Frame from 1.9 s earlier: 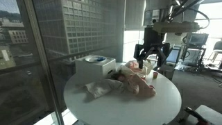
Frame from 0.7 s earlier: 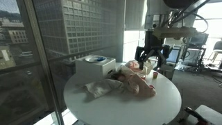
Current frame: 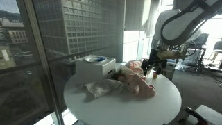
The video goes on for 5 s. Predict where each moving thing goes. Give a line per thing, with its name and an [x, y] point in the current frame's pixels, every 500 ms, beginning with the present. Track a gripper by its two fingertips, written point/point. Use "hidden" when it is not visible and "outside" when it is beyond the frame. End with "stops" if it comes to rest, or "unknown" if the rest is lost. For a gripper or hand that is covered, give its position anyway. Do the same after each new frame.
pink cloth: [140, 86] [140, 86] [140, 85] [139, 85] [138, 85] [140, 75] [141, 65] [141, 66] [140, 69] stops
gripper: [157, 74]/[145, 75] [152, 80]/[143, 81] [147, 86]/[138, 88] [142, 90]/[136, 91] [139, 79]/[137, 80] [140, 57]/[139, 57] [143, 53]/[142, 53] [142, 55]/[141, 55] [140, 62]/[139, 62] [136, 64]/[136, 65] [135, 72]/[132, 72]

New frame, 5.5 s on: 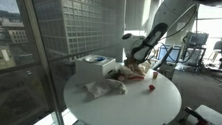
pink cloth: [138, 70] [138, 70] [138, 70] [138, 70] [138, 70] [138, 71] [138, 72] [138, 74] stops
white and red plastic bag: [135, 70] [135, 70] [135, 70] [135, 70] [135, 71] [135, 71] [135, 73] [136, 75] stops
gripper: [137, 66]/[129, 68] [138, 69]/[129, 71] [138, 70]/[130, 73] [135, 71]/[129, 75] [132, 76]/[127, 78] [130, 76]/[129, 77] [129, 69]/[127, 70] [134, 69]/[131, 70] [146, 65]/[136, 68] [159, 75]/[147, 77] [159, 81]/[149, 83]

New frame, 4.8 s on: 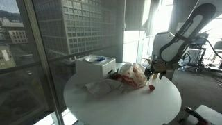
red toy strawberry: [152, 87] [152, 87] [152, 88] [150, 86] [144, 75] hidden hidden hidden hidden hidden hidden
gripper: [160, 79]/[148, 80] [159, 85]/[149, 87] [155, 86]/[147, 87] [152, 87]/[147, 88] [144, 72]/[139, 73] [141, 66]/[136, 68] [142, 66]/[135, 67] [155, 61]/[146, 63] [161, 65]/[151, 65] [163, 66]/[153, 66] [162, 69]/[153, 67]

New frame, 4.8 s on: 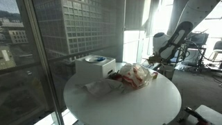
small yellow tub with pink lid: [155, 75] [155, 75] [155, 75] [154, 75] [153, 75] [154, 75] [154, 75] [153, 73] [152, 68] [151, 63] [141, 58]
gripper: [164, 67]/[154, 66] [161, 71]/[152, 70] [160, 74]/[152, 72] [157, 74]/[153, 73] [155, 64]/[155, 64] [158, 64]/[153, 64] [162, 69]/[152, 70] [159, 73]/[150, 72] [156, 74]/[150, 73] [156, 67]/[151, 67] [145, 54]/[140, 55]

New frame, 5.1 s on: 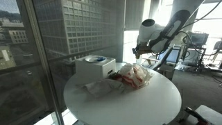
small yellow tub with pink lid: [138, 56] [133, 65] hidden hidden hidden hidden hidden hidden hidden hidden hidden
white cloth: [103, 88] [103, 88] [103, 88] [103, 88] [103, 88] [103, 88] [103, 88] [103, 88] [103, 88] [102, 87] [104, 83]
gripper: [141, 54]/[136, 55] [135, 65]/[130, 66] [136, 63]/[128, 66] [128, 55]/[120, 59] [121, 68]/[112, 72] [121, 71]/[113, 75] [123, 76]/[115, 80] [121, 85]/[112, 87] [118, 87]/[115, 88] [113, 85]/[112, 85] [115, 70]/[114, 71]

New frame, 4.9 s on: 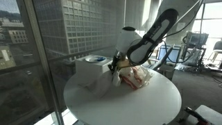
white cloth: [102, 84] [110, 81] [113, 86] [112, 90] [109, 91] [109, 92] [109, 92] [109, 92] [111, 88] [115, 80] [121, 71]
gripper: [114, 74]/[113, 74] [116, 69]/[115, 69] [123, 75]/[122, 75] [121, 83]/[120, 83] [113, 84]/[112, 85] [113, 85]/[107, 89] [116, 89]/[109, 94] [115, 91]/[108, 96] [115, 92]/[113, 94] [119, 81]/[117, 82] [128, 58]/[126, 59]

